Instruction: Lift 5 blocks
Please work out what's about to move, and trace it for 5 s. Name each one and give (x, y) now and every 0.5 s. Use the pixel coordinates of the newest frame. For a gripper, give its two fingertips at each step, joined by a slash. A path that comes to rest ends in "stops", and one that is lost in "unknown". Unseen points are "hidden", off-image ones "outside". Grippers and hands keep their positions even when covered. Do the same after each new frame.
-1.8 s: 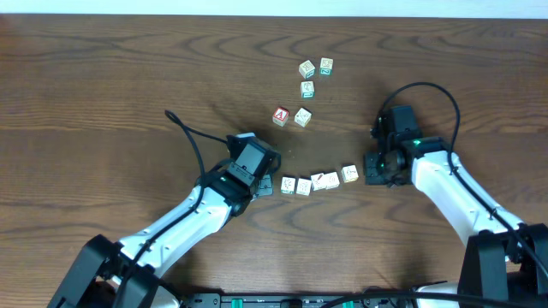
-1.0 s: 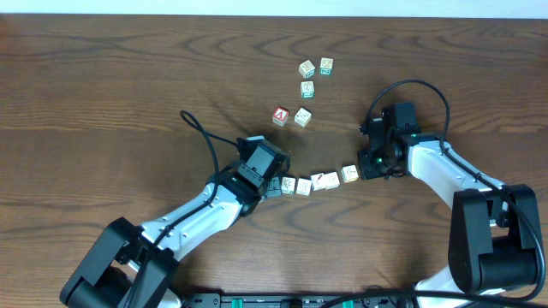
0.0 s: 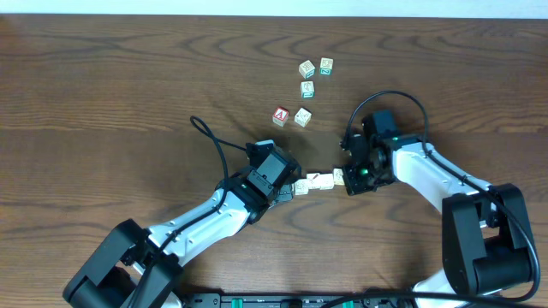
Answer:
robot's left gripper: (288, 174)/(290, 174) (287, 176)/(289, 176) (287, 174)/(291, 174) (287, 177)/(290, 177) (289, 178)/(290, 178) (288, 179)/(290, 179) (288, 179)/(290, 179) (268, 166)/(269, 166) (251, 160)/(252, 159) stops
robot's right gripper: (347, 187)/(347, 187) (348, 187)/(348, 187) (357, 176)/(357, 176) (352, 176)/(352, 176) (346, 179)/(346, 179) (346, 181)/(346, 181) (354, 156)/(354, 156) (336, 144)/(336, 144) (316, 152)/(316, 152) (313, 165)/(313, 165) (312, 170)/(312, 170)

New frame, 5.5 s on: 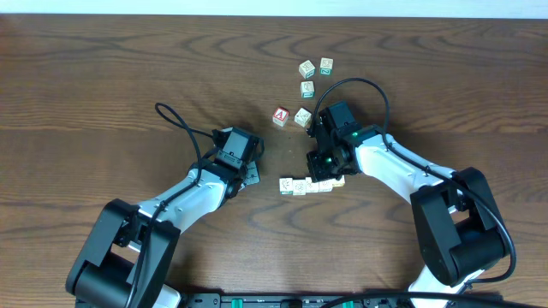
robot's left gripper: (249, 159)/(251, 159) (250, 160)/(251, 159) (250, 161)/(252, 161) (251, 161)/(252, 161) (251, 161)/(252, 161) (251, 161)/(252, 161) (251, 161)/(252, 161) (251, 161)/(252, 161) (232, 154)/(233, 154) (209, 150)/(210, 150) (208, 151)/(210, 150)
robot's right gripper: (313, 173)/(313, 173) (313, 158)/(313, 158) (335, 160)/(335, 160) (338, 165)/(338, 165) (340, 169)/(340, 169) (338, 166)/(338, 166) (333, 170)/(333, 170) (329, 162)/(329, 162) (301, 155)/(301, 155) (290, 162)/(290, 162) (285, 173)/(285, 173)

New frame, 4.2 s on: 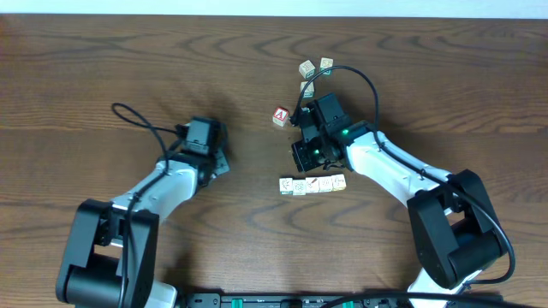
robot's left gripper: (215, 151)/(216, 151) (208, 150)/(210, 150) (208, 151)/(210, 150) (208, 151)/(210, 150) (209, 151)/(210, 150) (248, 161)/(249, 161) (270, 173)/(271, 173) (279, 178)/(280, 178) (280, 179)/(281, 179) stops
robot's right gripper: (296, 158)/(296, 158) (283, 169)/(283, 169) (285, 174)/(285, 174) (287, 177)/(287, 177) (290, 173)/(290, 173) (351, 163)/(351, 163) (352, 183)/(352, 183) (343, 182)/(343, 182) stops

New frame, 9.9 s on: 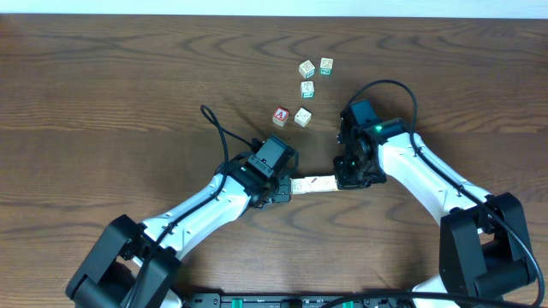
white block with green side: (284, 187) (284, 186) (284, 186) (283, 185) (283, 183) (283, 182) (283, 180) (283, 178) (284, 175) (284, 175) (286, 169)
white picture block: (298, 186) (298, 186) (297, 186) (297, 185) (297, 183) (297, 181) (297, 179) (297, 178) (298, 175) (298, 175) (301, 169)
white block with diagonal mark: (312, 184) (312, 184) (312, 184) (312, 184) (312, 182) (311, 180) (311, 178) (311, 176) (313, 174) (313, 173) (315, 167)
white picture block: (325, 183) (325, 183) (325, 184) (325, 183) (325, 181) (325, 179) (325, 177) (326, 175) (327, 174) (327, 173) (330, 166)
white block with yellow side: (338, 182) (338, 183) (338, 183) (338, 183) (339, 180) (339, 178) (339, 177) (339, 175) (341, 174) (341, 173) (343, 166)
robot's left gripper: (291, 181)/(293, 181) (291, 182)/(292, 182) (291, 180)/(292, 180) (291, 180)/(292, 180) (291, 178)/(292, 178) (291, 176)/(292, 176) (291, 175)/(292, 175) (290, 172)/(291, 172) (291, 169)/(292, 169) (291, 168)/(292, 168) (293, 163)/(294, 163)
robot's right gripper: (345, 184)/(345, 184) (344, 185)/(344, 185) (345, 185)/(345, 185) (344, 186)/(344, 186) (344, 183)/(344, 183) (344, 182)/(344, 182) (344, 181)/(344, 181) (344, 177)/(344, 177) (345, 175)/(345, 175) (346, 175)/(346, 175) (349, 168)/(349, 168)

